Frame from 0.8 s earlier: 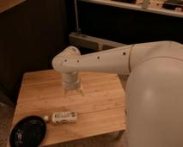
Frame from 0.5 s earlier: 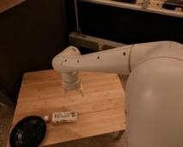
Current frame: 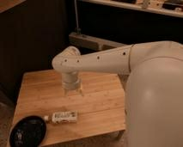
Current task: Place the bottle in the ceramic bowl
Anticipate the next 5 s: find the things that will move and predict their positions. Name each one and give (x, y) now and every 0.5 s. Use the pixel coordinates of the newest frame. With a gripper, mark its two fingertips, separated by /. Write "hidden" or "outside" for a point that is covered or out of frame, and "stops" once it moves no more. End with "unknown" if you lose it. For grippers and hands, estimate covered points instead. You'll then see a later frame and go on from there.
robot's right gripper: (64, 96)/(82, 94) (64, 96)/(82, 94) (64, 96)/(82, 94) (64, 96)/(81, 93) (67, 98)/(80, 87) (70, 97)/(79, 83) (64, 104)/(69, 86) (57, 112)/(55, 93) (60, 114)/(59, 96) (61, 118)/(60, 101) (63, 123)/(62, 106)

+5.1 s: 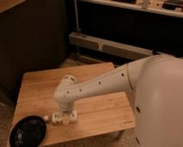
plastic bottle with white label: (62, 117) (62, 117) (62, 118) (62, 118) (61, 116) (61, 112) (55, 108) (41, 115) (30, 126) (32, 127) (39, 128)
robot's right gripper: (63, 123)/(63, 106) (66, 127)/(66, 110) (67, 124)/(68, 107) (67, 122)/(68, 107) (67, 117)/(67, 112) (67, 111)/(67, 110) (64, 105)/(64, 103) (49, 114)/(49, 113) (39, 124)/(38, 119) (39, 134)/(37, 116) (42, 136)/(41, 113)

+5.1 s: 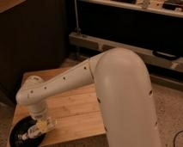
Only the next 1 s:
plastic bottle with white label: (40, 128) (35, 131) (35, 131)

